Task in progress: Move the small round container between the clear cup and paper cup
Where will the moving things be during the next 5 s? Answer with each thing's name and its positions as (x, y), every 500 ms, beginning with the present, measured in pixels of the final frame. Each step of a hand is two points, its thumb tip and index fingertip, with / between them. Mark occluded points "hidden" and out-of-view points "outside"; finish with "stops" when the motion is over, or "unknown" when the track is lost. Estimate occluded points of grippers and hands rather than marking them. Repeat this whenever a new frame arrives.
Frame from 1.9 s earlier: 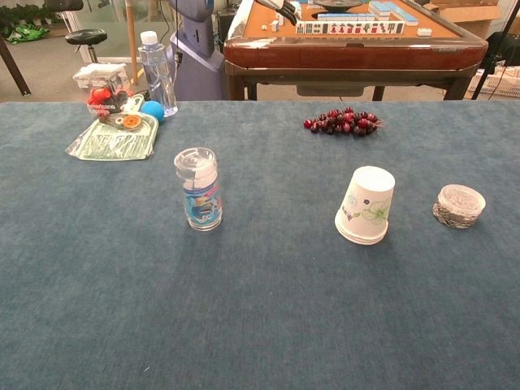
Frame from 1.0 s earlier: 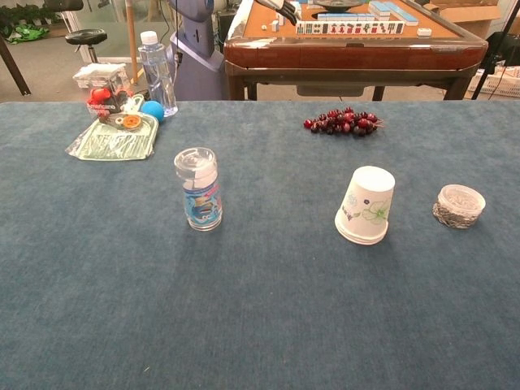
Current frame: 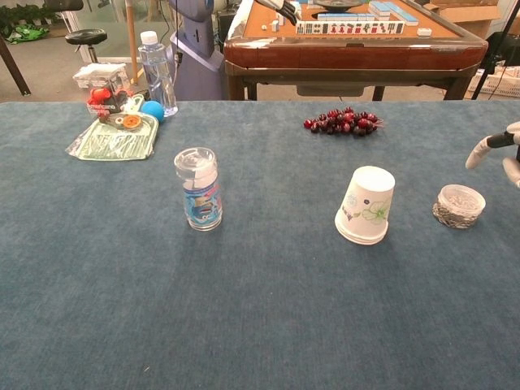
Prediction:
small round container of paper clips: (459, 206) (459, 206) (461, 210) (478, 231) (496, 253) (505, 265) stops
right robot hand: (507, 162)/(470, 166) (485, 174)/(450, 178) (483, 183)/(448, 188) (499, 198)/(460, 208) (511, 216)/(474, 232) (517, 222)/(483, 223) (518, 200)/(481, 170) (518, 192)/(491, 149) (518, 198)/(487, 153) outside outside

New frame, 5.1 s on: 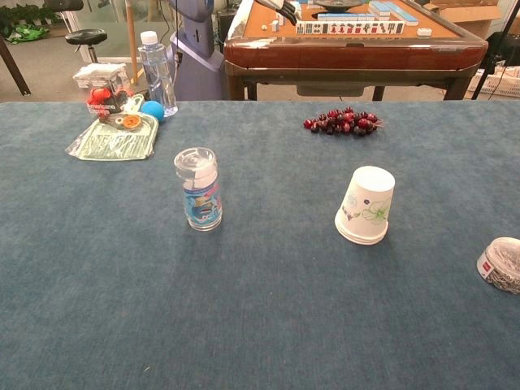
small round container of paper clips: (505, 266) (493, 266) (462, 275) (431, 284) (404, 293) (379, 306) (369, 310) (369, 310) (363, 306) (347, 296) (327, 283)
right robot hand: outside (518, 255)/(518, 230) (486, 261)/(517, 237) (457, 272)/(490, 245) (426, 277)/(463, 248) (401, 284)/(440, 253) (399, 284)/(445, 249) (417, 306)/(467, 270) (401, 323)/(446, 287) (376, 312)/(415, 276) (348, 300)/(382, 265)

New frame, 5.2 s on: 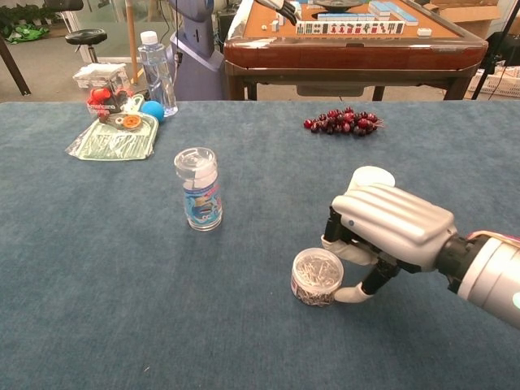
small round container of paper clips: (317, 277) (296, 260) (281, 243) (271, 227) (269, 220) (269, 218) (270, 214) stops
right robot hand: (336, 296)/(367, 261) (311, 279)/(340, 247) (292, 261)/(318, 229) (284, 242)/(308, 212) (286, 228)/(311, 200) (280, 227)/(307, 200) (278, 224)/(305, 197) (284, 214)/(313, 188) (348, 198)/(356, 168) (396, 187)/(387, 154) outside

